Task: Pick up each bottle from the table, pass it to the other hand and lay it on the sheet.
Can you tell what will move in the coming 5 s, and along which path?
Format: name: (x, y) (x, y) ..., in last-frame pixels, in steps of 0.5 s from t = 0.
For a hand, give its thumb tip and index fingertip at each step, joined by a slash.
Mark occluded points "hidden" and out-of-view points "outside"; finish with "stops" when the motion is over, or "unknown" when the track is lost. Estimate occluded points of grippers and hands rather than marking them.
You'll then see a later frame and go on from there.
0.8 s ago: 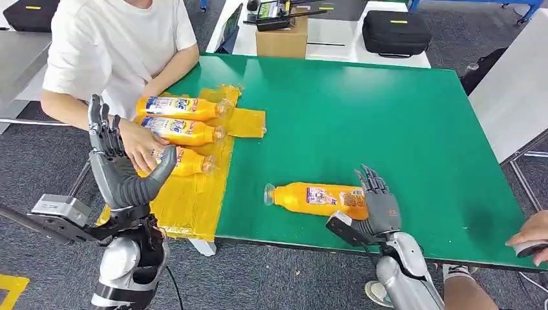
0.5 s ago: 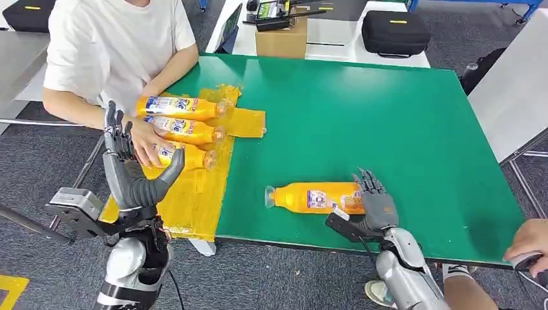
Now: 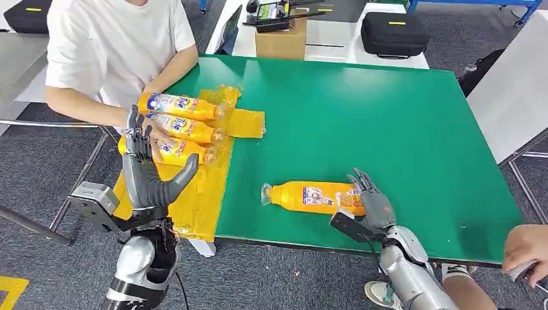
orange detergent bottle: (316, 197) (313, 198) (308, 199) (315, 185) (344, 168) (325, 180) (244, 216) (252, 220) (245, 215) (216, 192) (186, 187)
orange detergent bottle: (165, 152) (165, 151) (165, 142) stops
left robot hand: (195, 155)/(134, 106) (201, 158)/(143, 106) (200, 157)/(144, 107) (193, 173)/(127, 121) (202, 202)/(142, 139) (239, 244)/(207, 161) (265, 260)/(246, 167) (274, 253)/(244, 176) (269, 241)/(228, 190) (237, 215)/(200, 174) (207, 205)/(185, 170)
right robot hand: (341, 211)/(348, 175) (339, 215)/(343, 181) (337, 210)/(337, 182) (336, 214)/(350, 180) (345, 211)/(377, 176) (322, 224)/(352, 184) (262, 257)/(275, 204) (257, 262)/(278, 216) (271, 259)/(297, 209) (308, 248)/(336, 184) (350, 244)/(379, 170)
human hand on the left: (168, 134)/(176, 146) (157, 126)/(159, 140) (156, 116)/(161, 129) (171, 64)/(179, 74) (191, 33)/(200, 38) (206, 35)/(216, 34) stops
human hand on the right: outside (139, 92)/(146, 102) (151, 96)/(164, 105) (129, 98)/(135, 107) (116, 99)/(117, 108) outside outside outside outside outside outside
second person's hand: (503, 270)/(531, 284) (502, 276)/(527, 289) (516, 275)/(540, 287) outside outside outside outside outside outside outside outside

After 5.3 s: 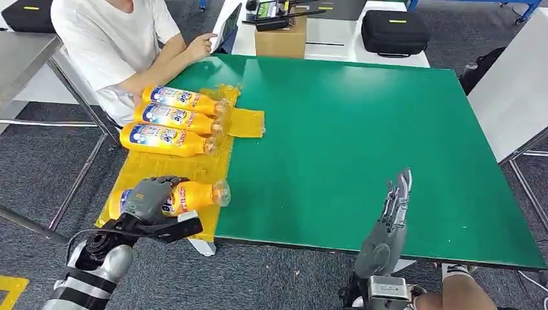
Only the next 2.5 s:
orange detergent bottle: (167, 200) (176, 200) (190, 194) (202, 199) stops
left robot hand: (189, 215)/(188, 179) (195, 213)/(196, 181) (216, 199)/(211, 162) (229, 200)/(218, 144) (198, 165)/(146, 113) (170, 192)/(119, 152)
right robot hand: (378, 248)/(408, 170) (367, 244)/(390, 163) (360, 236)/(385, 160) (369, 239)/(400, 164) (392, 246)/(428, 179) (411, 249)/(443, 201)

